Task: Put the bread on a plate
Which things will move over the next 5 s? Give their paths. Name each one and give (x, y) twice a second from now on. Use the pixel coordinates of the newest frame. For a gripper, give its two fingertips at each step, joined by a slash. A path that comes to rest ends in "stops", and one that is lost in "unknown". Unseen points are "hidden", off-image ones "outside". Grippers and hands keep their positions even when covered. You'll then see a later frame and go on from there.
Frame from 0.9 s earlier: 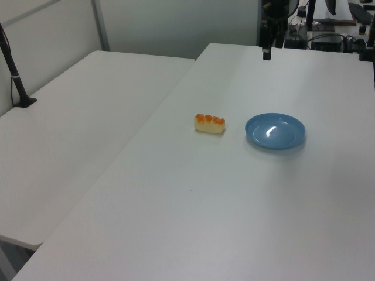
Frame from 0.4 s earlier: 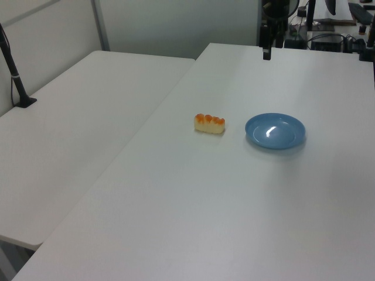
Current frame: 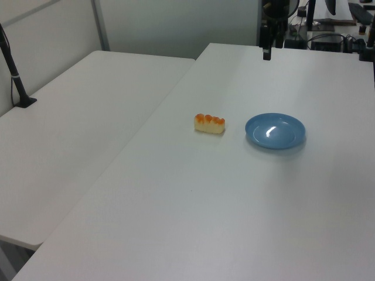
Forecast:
bread loaf with orange crust: (210, 124) (210, 124) (210, 124) (210, 124) (210, 124) (209, 124) (209, 111) (225, 97) (250, 91) (269, 85) (277, 76)
gripper: (278, 49)/(267, 61) (275, 53)/(264, 64) (251, 67)/(240, 78) (229, 90)/(218, 102) (218, 113)/(207, 126) (214, 123)/(205, 136) (206, 118)/(203, 122) (226, 91)/(222, 96) (253, 95)/(250, 100) (273, 87)/(270, 92) (280, 79)/(277, 85)

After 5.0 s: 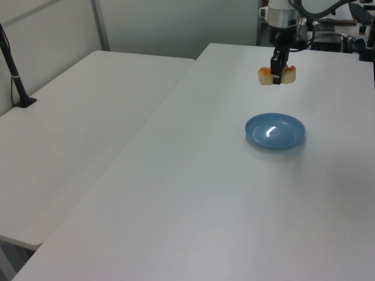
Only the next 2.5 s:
bread loaf with orange crust: (277, 76) (278, 94) (277, 112) (276, 128) stops
gripper: (280, 79)/(277, 85) (283, 92)/(280, 99) (278, 116)/(276, 123) (279, 123)/(275, 136) (274, 103)/(267, 118) (272, 63)/(263, 75)

